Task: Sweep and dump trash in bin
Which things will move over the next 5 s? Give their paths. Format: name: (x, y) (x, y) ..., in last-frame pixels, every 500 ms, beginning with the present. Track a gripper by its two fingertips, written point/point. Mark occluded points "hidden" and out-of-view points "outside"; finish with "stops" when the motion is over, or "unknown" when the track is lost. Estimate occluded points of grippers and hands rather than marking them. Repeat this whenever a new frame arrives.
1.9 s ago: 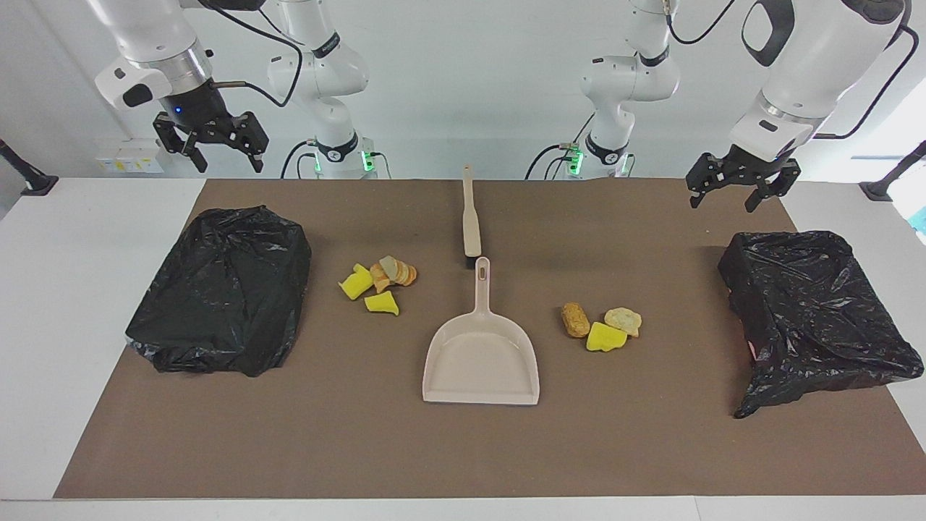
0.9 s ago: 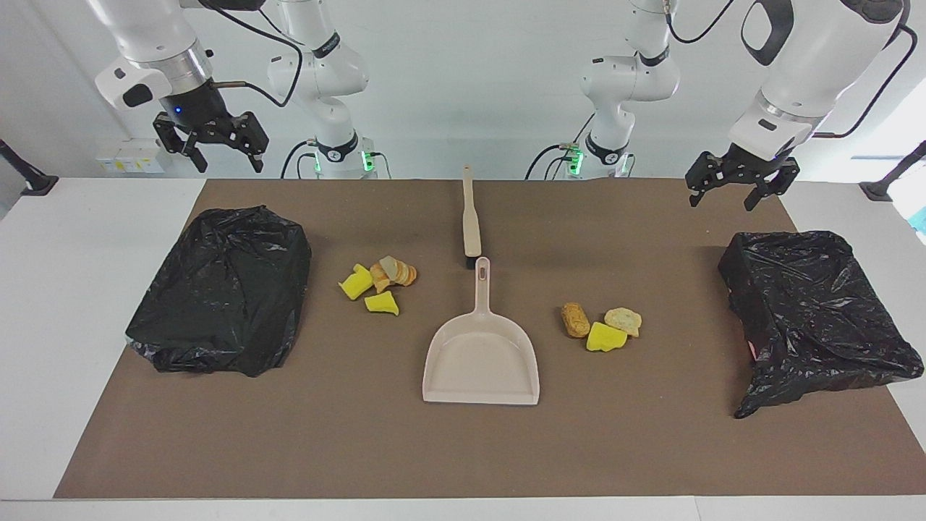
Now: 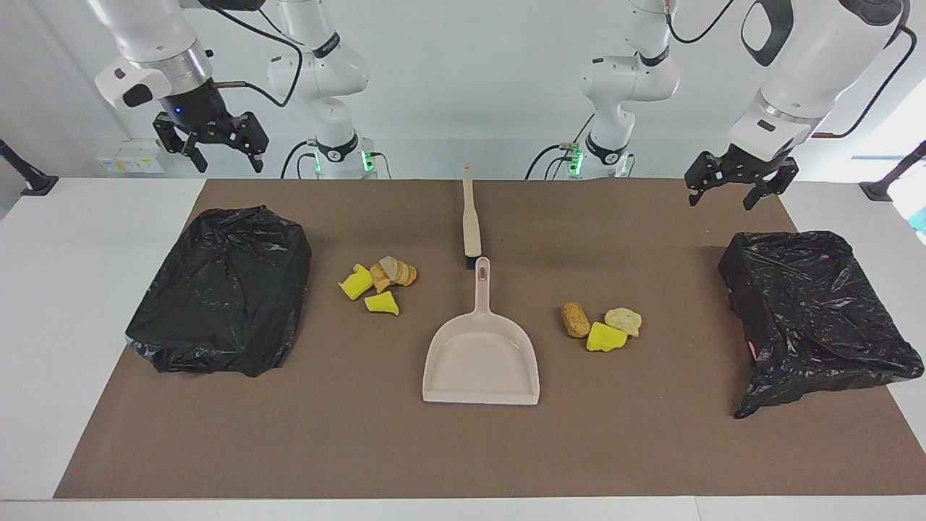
robot's left gripper: (695, 202)/(746, 205) (693, 200)/(743, 203) (691, 199)/(741, 202) (680, 201)/(729, 204) (618, 202)/(665, 204) (551, 187)/(596, 192) (502, 192)/(542, 195) (461, 194)/(497, 196) (449, 188)/(483, 189) (449, 197)/(479, 198) (462, 200)/(472, 200)

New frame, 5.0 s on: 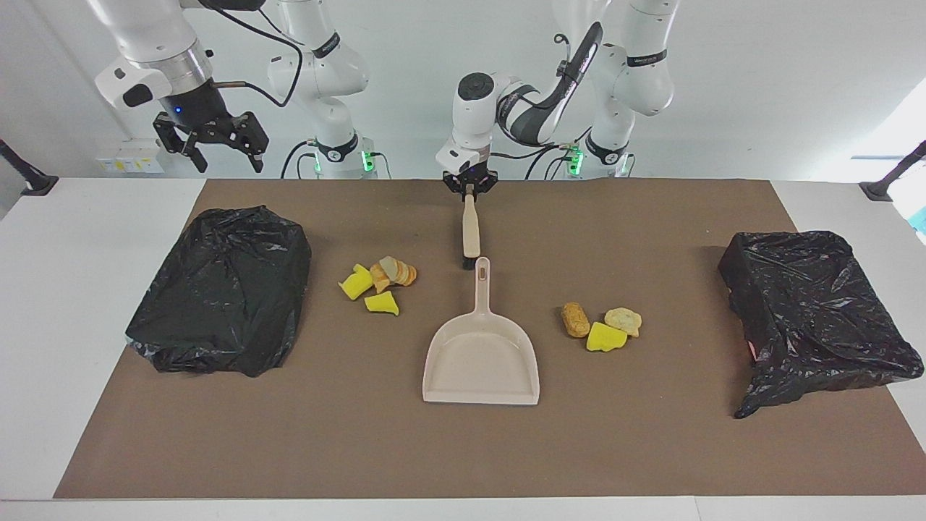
beige dustpan: (480, 347) (480, 347) (480, 347) (480, 347) (480, 347) (480, 347) (480, 347) (480, 347) (478, 346) (490, 350) (481, 327)
beige hand brush: (470, 223) (495, 226) (553, 249) (616, 279) (658, 294) (671, 307) stops
robot's left gripper: (463, 200)/(472, 200) (482, 201)/(492, 200) (531, 221)/(541, 218) (593, 250)/(603, 247) (646, 269)/(656, 267) (648, 279)/(658, 278) stops
robot's right gripper: (206, 169)/(258, 169) (206, 169)/(258, 169) (219, 170)/(272, 168) (306, 195)/(355, 193) (423, 260)/(465, 261) (464, 280)/(503, 281) (461, 287)/(500, 287) (459, 292)/(495, 292) (469, 294)/(489, 294) (472, 296)/(485, 294) (431, 287)/(442, 278)

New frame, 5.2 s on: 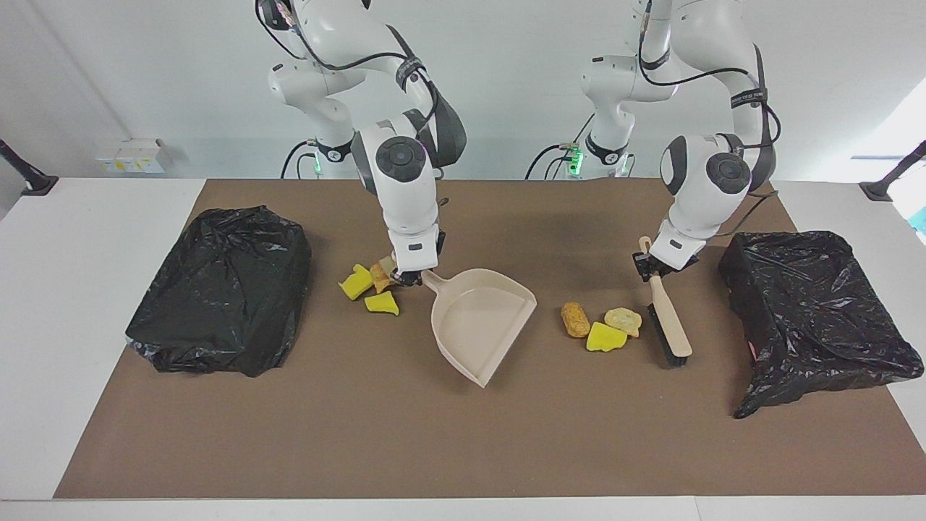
beige dustpan: (475, 317) (490, 302) (502, 294) (506, 292) (506, 292) (502, 294) (483, 308) (432, 307) (274, 284) (192, 255) (177, 237)
beige hand brush: (667, 311) (658, 309) (631, 307) (579, 295) (536, 266) (565, 268) (604, 279) (614, 282) (552, 255) (506, 228) (500, 224)
brown bread roll: (574, 318) (574, 318) (568, 319) (533, 315) (493, 308) (489, 310) (464, 323) (405, 323) (241, 304) (162, 275) (169, 265)
pale bread piece: (624, 321) (624, 321) (605, 320) (557, 309) (502, 289) (498, 291) (478, 302) (425, 300) (271, 277) (188, 249) (184, 237)
yellow sponge piece: (605, 337) (605, 337) (596, 340) (556, 340) (521, 321) (522, 320) (500, 335) (444, 336) (282, 311) (202, 280) (206, 266)
robot's left gripper: (646, 280)/(656, 279) (640, 279)/(651, 279) (616, 278)/(626, 278) (569, 265)/(579, 267) (535, 236)/(545, 239) (563, 236)/(573, 238) (602, 253)/(612, 253) (596, 252)/(606, 252) (538, 228)/(548, 227) (494, 204)/(504, 204) (485, 204)/(505, 203)
robot's right gripper: (419, 283)/(428, 273) (435, 275)/(440, 264) (448, 273)/(453, 262) (453, 270)/(458, 260) (453, 270)/(458, 260) (452, 271)/(457, 261) (441, 279)/(447, 268) (366, 275)/(376, 264) (210, 254)/(222, 242) (117, 228)/(128, 217) (92, 216)/(100, 203)

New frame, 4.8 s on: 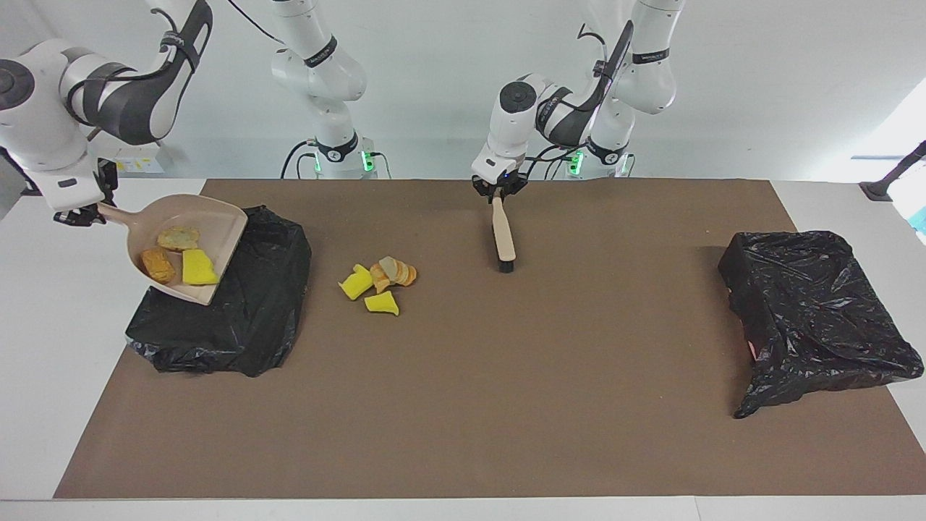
beige dustpan: (179, 243) (173, 229) (180, 216) (164, 193) (216, 212) (280, 239) (362, 283) (458, 341) (502, 351) (522, 352) (522, 352)
brown bread roll: (156, 265) (187, 265) (232, 270) stops
pale bread piece: (178, 239) (193, 235) (263, 236) (272, 236) hidden hidden (272, 236) stops
yellow sponge piece: (198, 268) (217, 263) (258, 263) (262, 262) hidden hidden (262, 262) stops
robot's left gripper: (489, 202)/(499, 202) (492, 215)/(526, 213) (549, 232)/(585, 229) (617, 227)/(658, 228) (672, 228)/(718, 231) (706, 213)/(751, 216) (696, 217)/(743, 219) stops
robot's right gripper: (99, 220)/(108, 208) (93, 211)/(99, 198) (105, 201)/(110, 186) (82, 168)/(89, 153) (114, 143)/(127, 132) (238, 174)/(255, 170) (343, 217)/(359, 214) (444, 283)/(458, 281) (509, 294)/(523, 294) (507, 296)/(533, 295) (487, 238)/(529, 235)

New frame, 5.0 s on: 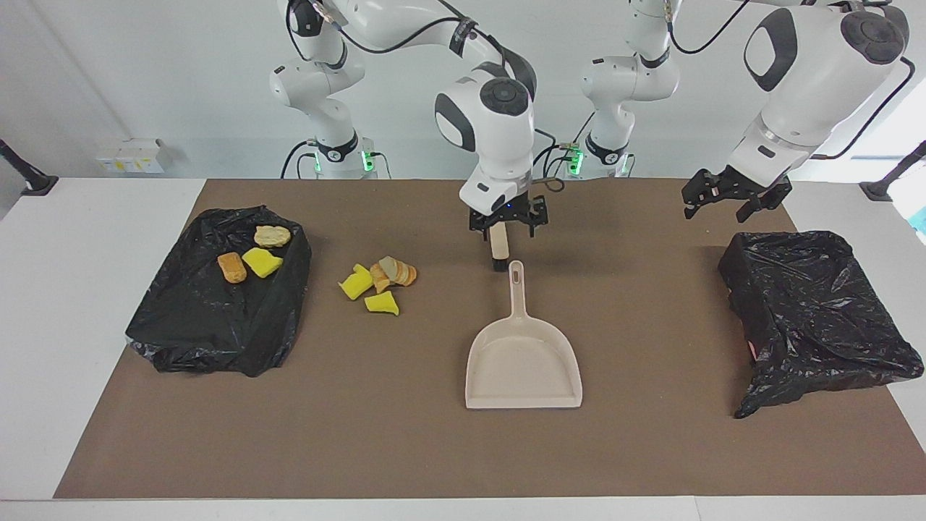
beige dustpan: (522, 352) (522, 352) (522, 352) (522, 352) (522, 352) (520, 352) (529, 356) (546, 344) (546, 317) (520, 289) (502, 275)
beige hand brush: (498, 224) (498, 224) (498, 224) (498, 224) (498, 224) (491, 221) (451, 211) (382, 227) (342, 256) (337, 264) (355, 263)
robot's left gripper: (690, 215)/(738, 218) (640, 239)/(687, 246) (573, 277)/(618, 281) (525, 289)/(568, 293) (502, 288)/(542, 292) (506, 290)/(531, 292) (521, 293)/(535, 295) (580, 276)/(593, 283) (600, 266)/(610, 276) (582, 258)/(587, 269) (555, 244)/(560, 255)
robot's right gripper: (487, 237)/(529, 233) (478, 181)/(515, 176) (469, 192)/(503, 189) (474, 187)/(507, 182) (487, 190)/(498, 188) (484, 186)/(493, 185) (443, 170)/(452, 169) (379, 176)/(390, 176) (334, 222)/(345, 222) (326, 222)/(337, 222) (343, 223)/(354, 222)

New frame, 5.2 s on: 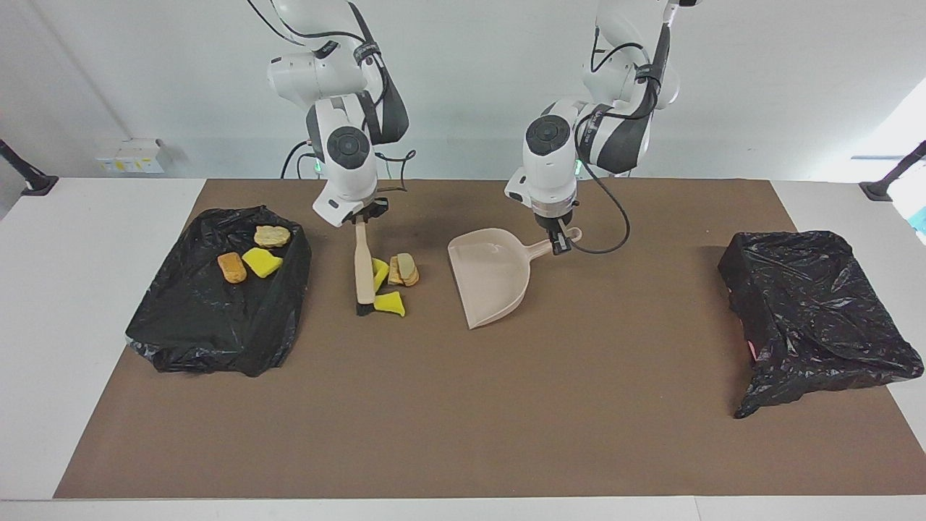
beige dustpan: (498, 272) (495, 268) (490, 268) (491, 271) (501, 281) (524, 287) (561, 285) (619, 270) (687, 264) (780, 248) (825, 243)
beige hand brush: (363, 262) (407, 255) (447, 241) (436, 238) (418, 251) (429, 236) (450, 212) (464, 215) stops
yellow sponge piece: (378, 274) (421, 265) (464, 250) (469, 254) (477, 263) (502, 270) (544, 266) (600, 251) (669, 244) (759, 230) (803, 227)
yellow sponge piece: (389, 302) (434, 304) (453, 296) (466, 296) (478, 305) (504, 314) (546, 313) (611, 300) (685, 293) (783, 275) (832, 272)
striped pastry piece: (408, 269) (453, 265) (487, 265) (491, 269) (502, 278) (528, 287) (567, 287) (626, 274) (695, 267) (789, 250) (836, 245)
small tan bread piece: (395, 272) (437, 259) (480, 245) (485, 247) (492, 254) (515, 260) (544, 255) (595, 238) (660, 231) (748, 218) (789, 217)
robot's left gripper: (554, 243)/(558, 253) (551, 239)/(555, 249) (544, 243)/(548, 253) (544, 246)/(548, 256) (556, 256)/(560, 267) (585, 270)/(590, 281) (624, 273)/(629, 285) (681, 259)/(688, 272) (755, 247)/(763, 260) (850, 227)/(860, 239) (916, 213)/outside
robot's right gripper: (354, 221)/(365, 220) (396, 216)/(406, 214) (439, 202)/(448, 199) (425, 196)/(435, 193) (390, 219)/(400, 215) (411, 201)/(421, 200) (438, 173)/(448, 172) (455, 178)/(465, 178) (465, 185)/(474, 184) (458, 185)/(481, 184) (461, 192)/(497, 187)

